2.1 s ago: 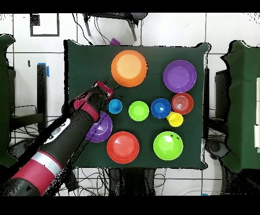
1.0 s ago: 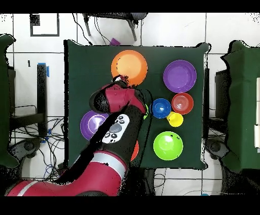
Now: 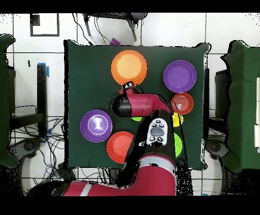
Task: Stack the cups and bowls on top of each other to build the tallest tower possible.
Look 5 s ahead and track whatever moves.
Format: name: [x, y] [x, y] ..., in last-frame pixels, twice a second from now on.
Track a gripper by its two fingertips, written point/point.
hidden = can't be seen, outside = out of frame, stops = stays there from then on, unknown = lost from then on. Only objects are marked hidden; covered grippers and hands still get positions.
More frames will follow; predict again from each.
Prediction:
large green bowl: [168, 146] [168, 146] [168, 146] [168, 146] [168, 146] [168, 146] [168, 146] [168, 146] [164, 145] [158, 153] [164, 149]
gripper: [135, 85]/[140, 91] [137, 94]/[142, 100] [155, 108]/[159, 115] [163, 124]/[167, 130] [159, 128]/[163, 135] [158, 129]/[163, 135] [161, 134]/[166, 140] [158, 141]/[163, 147] [154, 146]/[159, 151] [153, 151]/[158, 156] [157, 149]/[162, 154]

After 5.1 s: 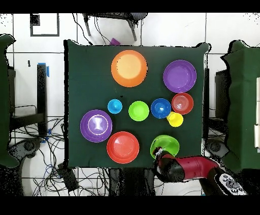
gripper: [158, 148]/[163, 153] [162, 144]/[166, 150] [162, 139]/[167, 145] [159, 136]/[164, 142] [156, 134]/[161, 140] [153, 135]/[158, 140] [149, 135]/[154, 140] [146, 133]/[151, 138] [150, 134]/[150, 134] [152, 133]/[152, 133] [159, 135]/[159, 135]

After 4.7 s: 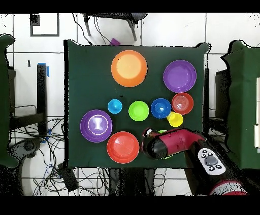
large green bowl: [163, 145] [169, 145] [173, 149] [172, 144] [169, 133] [162, 111] [150, 92] [139, 78] [137, 71] [139, 67] [139, 67]
gripper: [154, 133]/[154, 133] [161, 136]/[161, 136] [164, 137]/[164, 137] [164, 134]/[164, 134] [160, 120]/[160, 120] [151, 96]/[151, 96] [136, 79]/[136, 79] [126, 68]/[126, 68] [123, 60]/[123, 60] [125, 57]/[125, 57] [124, 58]/[124, 58]

